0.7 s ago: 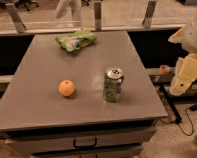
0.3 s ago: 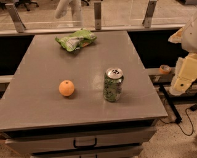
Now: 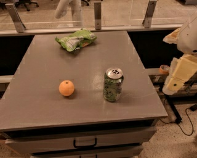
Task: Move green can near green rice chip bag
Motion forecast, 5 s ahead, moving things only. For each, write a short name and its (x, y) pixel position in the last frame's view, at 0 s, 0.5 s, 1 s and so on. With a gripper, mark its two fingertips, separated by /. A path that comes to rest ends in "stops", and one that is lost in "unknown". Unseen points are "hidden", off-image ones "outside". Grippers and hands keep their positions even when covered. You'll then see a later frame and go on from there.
green soda can: (113, 85) (113, 85) (113, 85) (113, 85) (113, 85) (113, 85) (113, 85) (113, 85) (113, 84) (113, 82) (114, 77)
robot gripper: (167, 92)/(164, 39) (148, 96)/(148, 48) (140, 98)/(141, 51) (138, 98)/(138, 51) (135, 98)/(135, 51) (130, 101)/(131, 57) (124, 102)/(124, 60) (116, 101)/(115, 63) (110, 96)/(112, 67) (107, 88)/(112, 68) (107, 81)/(113, 64)

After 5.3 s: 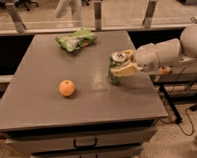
green soda can: (118, 68) (123, 51) (119, 36) (115, 36) (109, 37) (102, 37) (95, 38) (95, 40) (96, 42) stops
robot gripper: (111, 71)/(118, 55) (117, 52)/(123, 40) (114, 37)/(120, 27) (109, 37)/(115, 27) (103, 37)/(109, 28) (96, 37)/(102, 29) (89, 38)/(94, 29) (87, 42)/(95, 29) (85, 46)/(96, 29) (92, 46)/(102, 29) (105, 46)/(114, 28)

